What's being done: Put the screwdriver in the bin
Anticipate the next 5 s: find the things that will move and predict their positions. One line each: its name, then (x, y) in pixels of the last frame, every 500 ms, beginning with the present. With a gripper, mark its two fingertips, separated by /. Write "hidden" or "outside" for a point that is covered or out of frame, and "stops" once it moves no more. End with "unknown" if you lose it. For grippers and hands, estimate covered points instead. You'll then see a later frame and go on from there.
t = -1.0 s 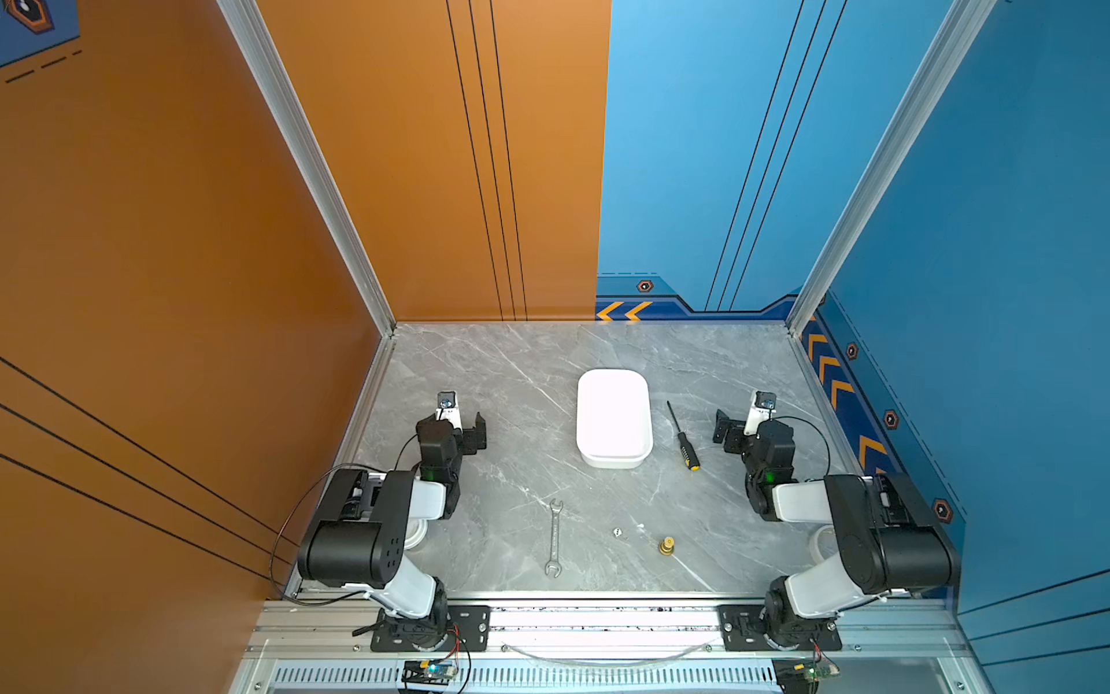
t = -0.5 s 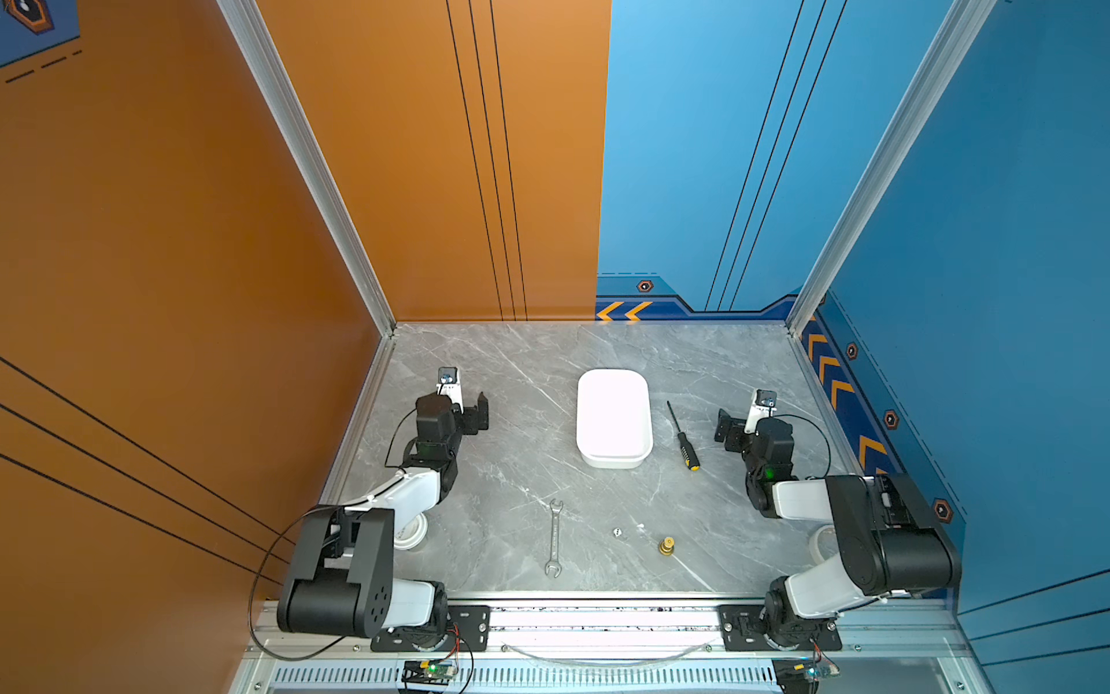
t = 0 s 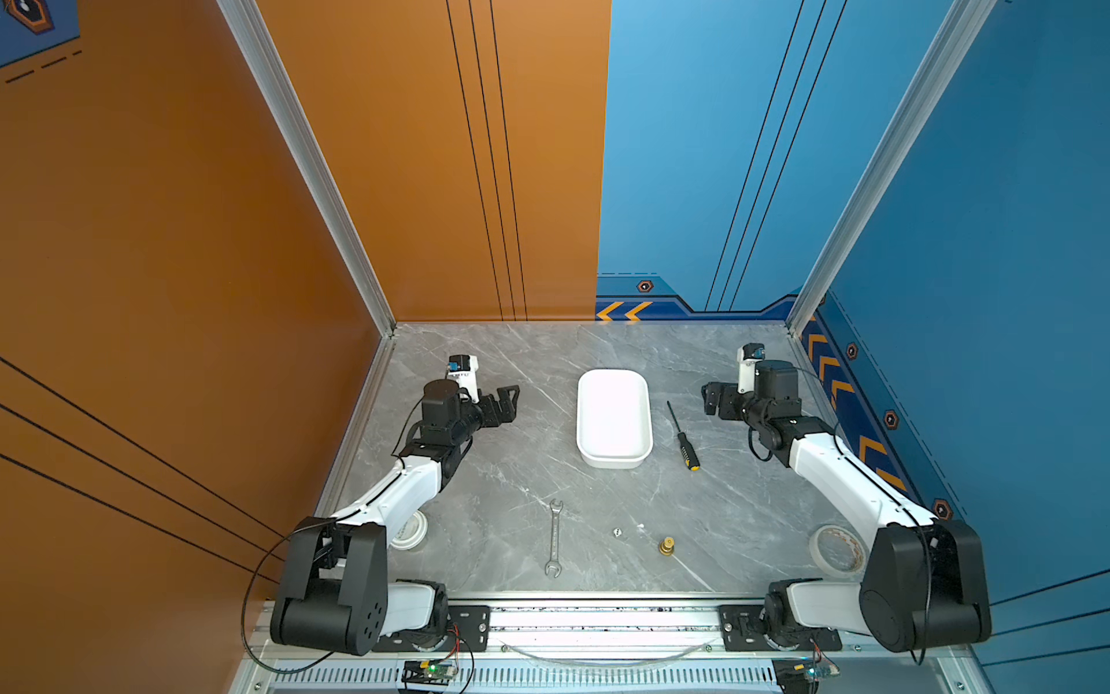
black and yellow screwdriver: (683, 439) (683, 439) (683, 439) (683, 437) (685, 418) (630, 366) (622, 396) (619, 413) (616, 424) stops
left gripper: (515, 401)/(517, 387) (529, 415)/(534, 403) (533, 415)/(540, 403) stops
right gripper: (704, 396)/(706, 383) (675, 449)/(680, 435) (676, 452)/(689, 444) (682, 451)/(692, 448) (682, 434)/(692, 430) (624, 387)/(635, 385) (615, 415)/(627, 415) (612, 432)/(624, 432) (609, 441)/(621, 441) stops

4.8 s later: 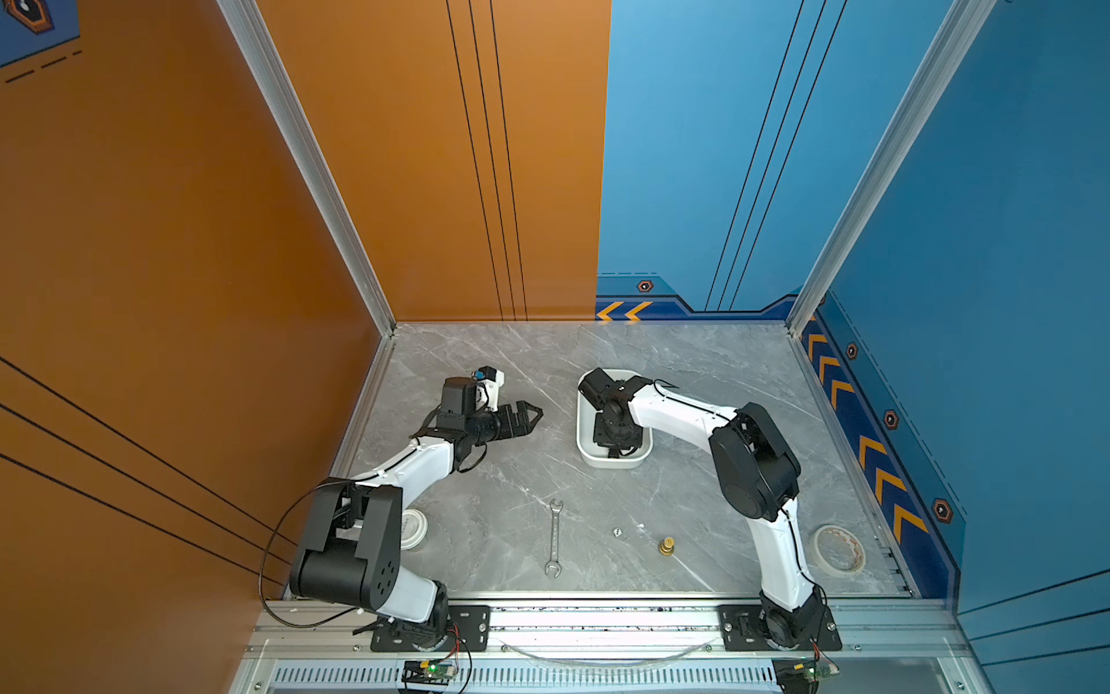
left gripper: (534, 420)/(543, 409) (534, 420)/(543, 409) (534, 422)/(543, 411) (534, 422)/(543, 411) (535, 421)/(544, 410) (537, 420)/(545, 409) (538, 420)/(546, 409) (536, 418)/(542, 408) (513, 421)/(517, 409) (498, 428)/(498, 416) (491, 428)/(487, 416)
right gripper: (609, 446)/(621, 446) (607, 446)/(623, 446) (602, 434)/(624, 435) (628, 413)/(636, 401) (656, 423)/(666, 412) (678, 430)/(688, 420) (684, 425)/(694, 416) (685, 426)/(697, 419) (703, 425)/(702, 415) (717, 426)/(717, 415) (711, 426)/(713, 414)

